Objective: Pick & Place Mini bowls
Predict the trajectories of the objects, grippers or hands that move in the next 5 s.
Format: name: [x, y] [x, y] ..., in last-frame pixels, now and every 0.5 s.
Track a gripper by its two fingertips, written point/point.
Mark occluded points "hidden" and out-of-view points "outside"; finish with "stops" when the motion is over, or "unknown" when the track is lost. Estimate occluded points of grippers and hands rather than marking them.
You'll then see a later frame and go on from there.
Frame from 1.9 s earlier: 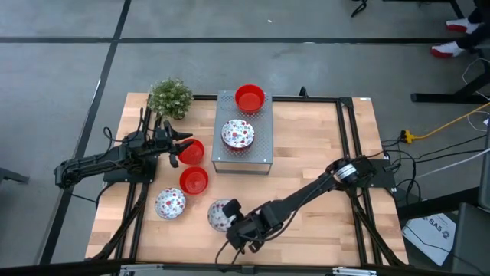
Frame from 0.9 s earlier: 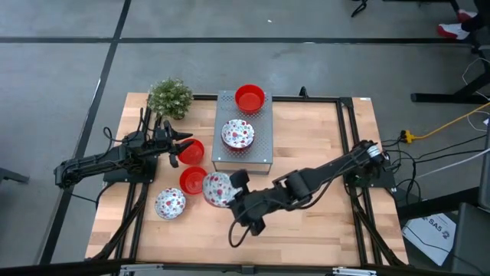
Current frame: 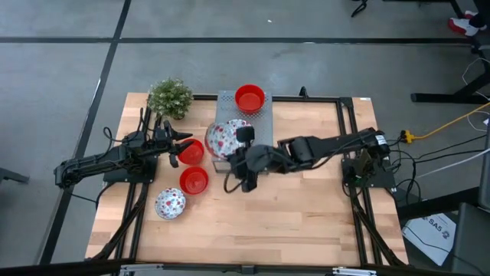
white patterned mini bowl: [223, 140] [230, 129] [235, 131] [238, 133] stops
robot's right gripper: [226, 155]/[226, 155] [236, 132]/[236, 131] [243, 137]/[243, 137] [243, 143]/[243, 143] [243, 145]/[243, 140] [248, 140]/[248, 133] [268, 144]/[270, 137] [293, 147]/[295, 142] [303, 156]/[303, 150] [309, 152]/[309, 146] [308, 152]/[310, 145]

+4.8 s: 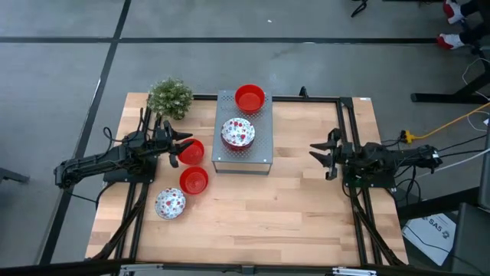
robot's left gripper: [193, 135]/[194, 141] [193, 135]/[194, 140] [193, 135]/[194, 141] [193, 135]/[194, 140] [194, 138]/[194, 141] [190, 149]/[188, 154] [191, 145]/[190, 152] [198, 152]/[196, 160] [194, 182]/[192, 189] [177, 211]/[178, 217] [175, 214]/[178, 220]
robot's right gripper: [310, 152]/[311, 145] [307, 157]/[308, 150] [307, 164]/[307, 157] stops

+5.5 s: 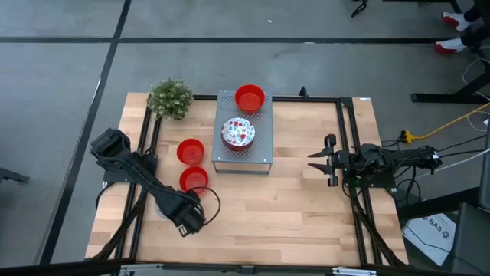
white patterned mini bowl: [170, 203] [169, 203] [171, 202] hidden hidden [233, 193] [246, 170] [255, 148] [242, 131] [235, 127] [235, 128]
robot's left gripper: [177, 212]/[180, 218] [176, 209]/[179, 214] [178, 212]/[179, 213] [194, 231]/[194, 231] [221, 227]/[221, 227] [239, 208]/[239, 208] [255, 185]/[255, 185] [254, 161]/[254, 161] [240, 143]/[240, 143] [229, 137]/[229, 137] [230, 139]/[230, 140]

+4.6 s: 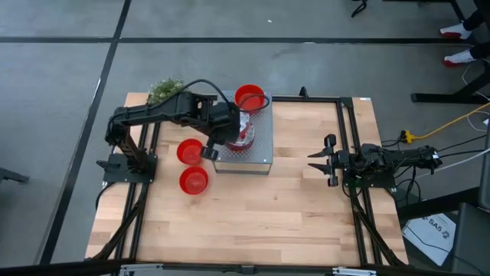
robot's left gripper: [229, 137]/[229, 138] [231, 139]/[231, 140] [232, 138]/[231, 141] [235, 138]/[232, 144] [235, 147]/[232, 154] [224, 176]/[223, 183] [214, 198]/[214, 204] [204, 195]/[205, 201] [202, 195]/[203, 200] [198, 197]/[198, 202] [200, 192]/[201, 197]

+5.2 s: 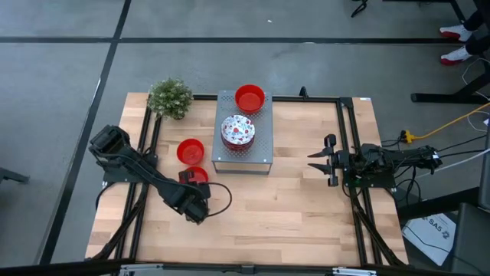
red mini bowl: [194, 180] [202, 187] [211, 194] [223, 197] [244, 180] [259, 149] [265, 108] [253, 80] [249, 80] [248, 87] [250, 92]
robot's left gripper: [198, 190]/[199, 195] [197, 195]/[197, 195] [206, 209]/[206, 209] [224, 214]/[224, 214] [242, 198]/[242, 198] [255, 167]/[255, 167] [260, 123]/[260, 123] [248, 95]/[248, 95] [243, 89]/[243, 89] [245, 99]/[245, 99] [247, 103]/[247, 103]

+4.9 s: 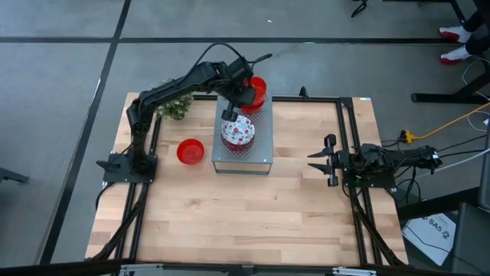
robot's left gripper: [247, 103]/[247, 103] [246, 99]/[246, 101] [251, 98]/[250, 102] [242, 103]/[241, 108] [237, 142]/[237, 146] [231, 175]/[232, 179] [237, 191]/[237, 194] [227, 187]/[228, 190] [205, 183]/[206, 186] [197, 170]/[199, 177] [189, 161]/[192, 170]

